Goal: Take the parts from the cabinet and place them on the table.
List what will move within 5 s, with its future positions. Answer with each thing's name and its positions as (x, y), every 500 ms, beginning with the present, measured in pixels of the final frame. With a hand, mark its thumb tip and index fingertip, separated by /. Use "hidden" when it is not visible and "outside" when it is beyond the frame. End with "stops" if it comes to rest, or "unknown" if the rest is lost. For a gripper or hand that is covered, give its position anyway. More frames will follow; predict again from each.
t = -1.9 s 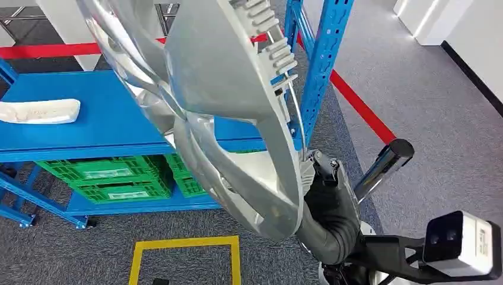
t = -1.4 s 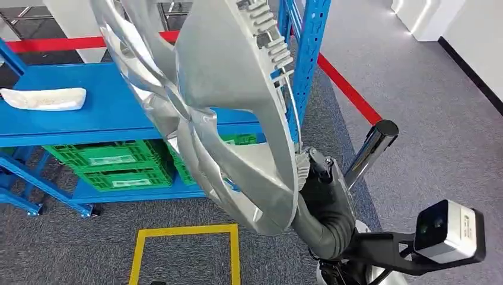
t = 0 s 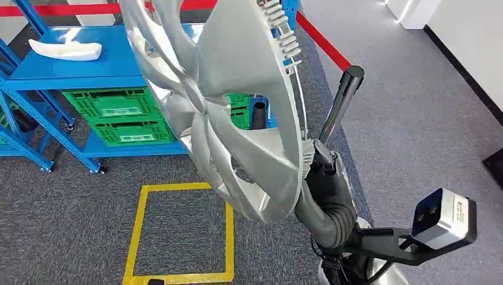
silver wheel hubcap: (212, 85) (218, 87) (224, 89) (226, 91) (219, 90) (201, 83) (185, 89) (177, 97) stops
right robot hand: (294, 181)/(300, 153) (296, 179)/(302, 152) (297, 178)/(303, 152) (295, 175)/(299, 151) (285, 167)/(287, 145) (271, 154)/(274, 132) (261, 157)/(264, 133) (251, 161)/(253, 138) (252, 162)/(253, 140) stops

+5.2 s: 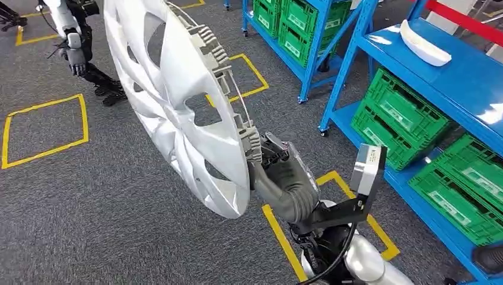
silver wheel hubcap: (181, 102) (182, 106) (190, 108) (191, 109) (193, 108) (189, 107) (189, 108) (186, 107) (187, 108) (188, 108) (193, 112)

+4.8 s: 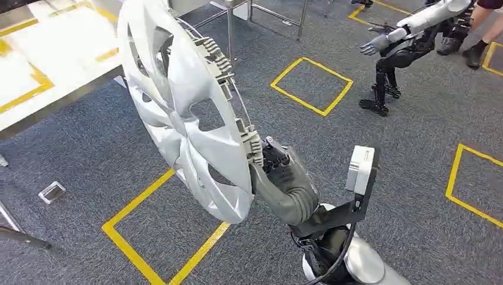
silver wheel hubcap: (189, 109) (191, 112) (191, 114) (193, 116) (196, 117) (199, 118) (203, 118) (206, 119) (198, 114) (199, 116) (201, 117)

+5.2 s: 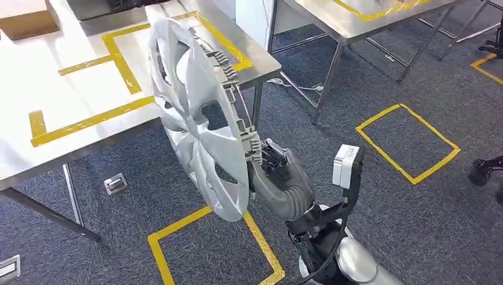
silver wheel hubcap: (201, 118) (205, 117) (207, 120) (208, 117) (208, 121) (209, 122) (211, 122) (213, 119) (210, 124) (213, 123) (199, 107)
right robot hand: (250, 163)/(253, 147) (251, 163)/(255, 147) (255, 166)/(259, 150) (253, 165)/(257, 149) (255, 167)/(259, 151) (256, 167)/(260, 151) (257, 168)/(261, 152) (255, 165)/(259, 150) (255, 167)/(259, 152) (252, 165)/(256, 150) (230, 154)/(242, 137)

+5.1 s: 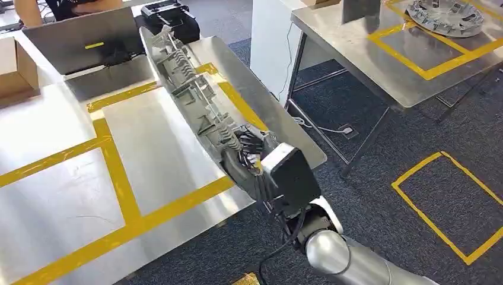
silver wheel hubcap: (196, 104) (169, 99) (166, 110) (169, 138) (173, 166) (188, 173) (203, 179) (218, 186) stops
right robot hand: (226, 151)/(239, 134) (178, 160)/(182, 141) (163, 178)/(159, 162) (171, 192)/(166, 178) (179, 207)/(174, 194) (204, 189)/(202, 155) (228, 171)/(230, 117) (253, 153)/(258, 78) (288, 135)/(266, 72) (409, 169)/(324, 65) (440, 187)/(342, 69)

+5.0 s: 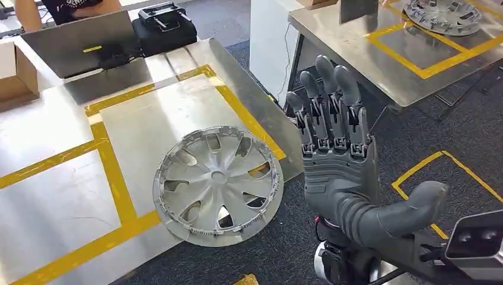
silver wheel hubcap: (218, 186) (222, 186) (217, 178) (222, 164) (219, 144) (223, 125) (230, 108) (239, 89) (238, 75) (238, 63) (232, 58)
right robot hand: (440, 187)/(342, 69) (441, 188)/(341, 71) (432, 185)/(333, 72) (430, 183)/(331, 74) (426, 181)/(330, 74) (421, 179)/(326, 74) (424, 179)/(329, 75) (423, 179)/(330, 77) (420, 178)/(331, 78) (411, 177)/(323, 81) (409, 177)/(323, 84)

